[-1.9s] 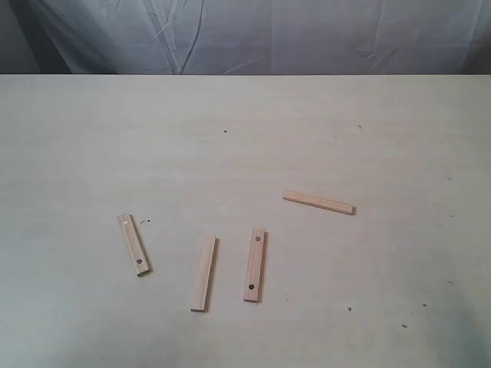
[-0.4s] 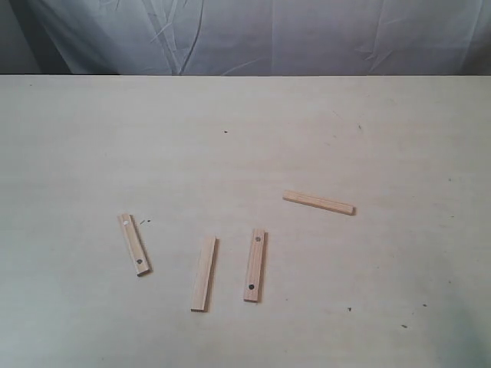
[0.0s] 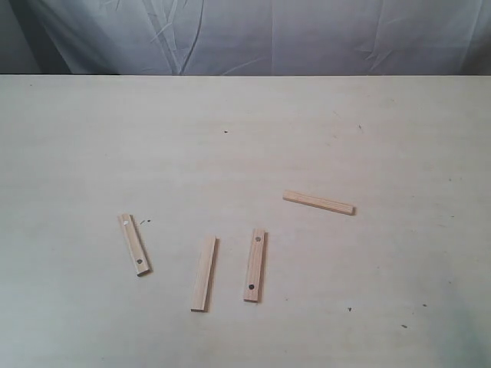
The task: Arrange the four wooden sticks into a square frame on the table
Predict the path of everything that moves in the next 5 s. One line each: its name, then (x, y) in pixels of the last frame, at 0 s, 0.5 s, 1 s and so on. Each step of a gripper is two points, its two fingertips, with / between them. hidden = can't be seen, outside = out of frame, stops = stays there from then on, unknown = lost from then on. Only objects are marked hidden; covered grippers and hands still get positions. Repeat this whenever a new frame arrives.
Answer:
plain wooden stick: (204, 274) (204, 274) (204, 274) (204, 274) (204, 274) (210, 260) (268, 235) (292, 220) (278, 205) (273, 193) (266, 183)
plain wooden stick: (318, 202) (318, 202) (318, 202) (318, 202) (318, 202) (318, 202) hidden (318, 202) (311, 193) (302, 178) (292, 165)
robot's left gripper: outside outside (144, 230)/(145, 230) (197, 248)/(198, 248) (191, 261)/(218, 269) (196, 273)/(211, 278) (260, 189)/(275, 193) (290, 224)/(305, 227) (279, 219)/(294, 221) (284, 215)/(298, 217) (254, 184)/(268, 184)

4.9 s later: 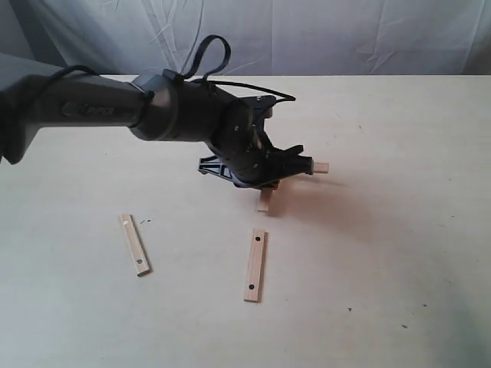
plain wooden stick: (269, 183) (254, 180) (245, 179) (245, 179) (245, 180) (245, 180) (245, 180) (245, 180) (245, 180) (245, 180) hidden
plain wooden stick: (295, 166) (280, 163) (270, 162) (270, 165) (271, 167) (271, 168) (271, 168) (271, 168) (271, 168) (271, 168) hidden
robot's left gripper: (265, 187)/(278, 187) (242, 179)/(256, 180) (238, 179)/(259, 180) (212, 158)/(213, 158) (117, 161)/(118, 161) (62, 203)/(63, 203) (63, 203)/(63, 203) (67, 201)/(67, 201) (74, 196)/(74, 196) (81, 195)/(82, 195) (84, 195)/(84, 195)
robot's right gripper: outside outside outside outside outside outside outside (477, 239)/(477, 239) (318, 230)/(318, 230) (252, 251)/(252, 251) (252, 248)/(262, 248)

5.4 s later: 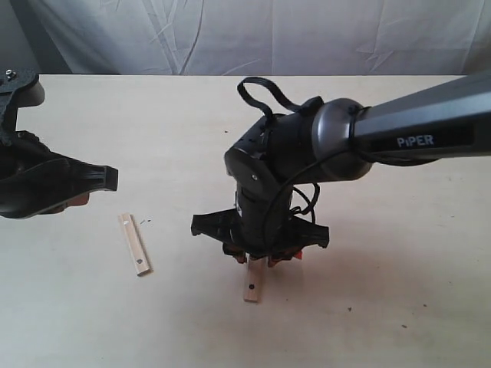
wooden stick with two dots: (255, 265) (249, 264) (249, 264) (249, 264) (256, 244) (268, 214) (282, 187) stops
robot's left gripper: (84, 195)/(84, 195) (84, 195)/(84, 195) (84, 196)/(84, 196) (84, 196)/(84, 196) (84, 196)/(84, 196) (84, 196)/(84, 196) (84, 196)/(84, 196) (84, 196)/(84, 196) (84, 196)/(84, 196) (83, 208)/(83, 209) (105, 232)/(105, 232)
robot's right gripper: (242, 257)/(273, 260) (254, 261)/(255, 261) (244, 247)/(245, 247) (230, 253)/(263, 257) (242, 263)/(258, 265) (275, 194)/(289, 198) (273, 183)/(287, 185) (276, 184)/(293, 187) (266, 183)/(290, 186) (295, 173)/(295, 173) (361, 180)/(362, 180)

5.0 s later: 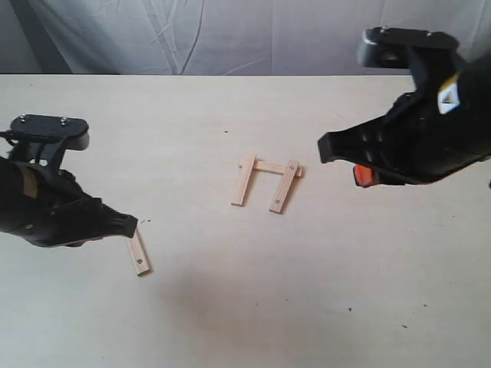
wooden stick with two dots: (134, 245) (134, 245) (134, 245) (132, 245) (181, 221) (263, 186) (262, 195) stops
robot's left gripper: (105, 232)/(105, 232) (125, 225)/(151, 222) (118, 240)/(149, 235) (131, 242)/(147, 240) (199, 131)/(210, 139) (273, 184)/(271, 198) (274, 195)/(271, 208) (280, 175)/(272, 205) (256, 152)/(257, 153) (111, 105)/(111, 105) (38, 148)/(38, 148)
robot's right gripper: (361, 180)/(362, 180) (423, 195)/(423, 195) (420, 189)/(420, 189) (424, 186)/(424, 185) (424, 182)/(424, 182) (423, 182)/(424, 182) (421, 179)/(421, 178) (419, 176)/(419, 176) (420, 169)/(420, 169) (425, 156)/(425, 156) (454, 148)/(454, 148)

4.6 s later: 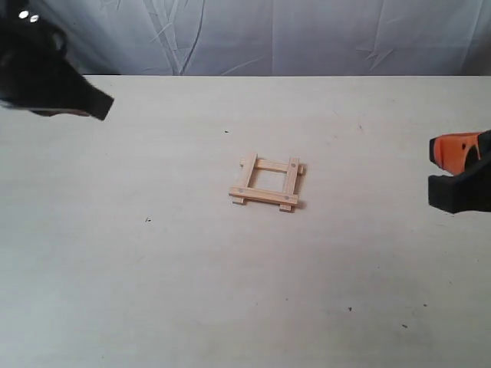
robot's left gripper: (90, 106)/(91, 106) (25, 153)/(26, 153) (11, 153)/(11, 153) (10, 152)/(10, 153) (10, 152)/(10, 153) (10, 152)/(10, 153) (10, 152)/(10, 153) (9, 152)/(9, 152) (9, 149)/(9, 150) stops
robot's right gripper: (434, 152)/(435, 152) (454, 148)/(454, 147) (457, 147)/(457, 147) outside outside outside outside outside outside outside outside

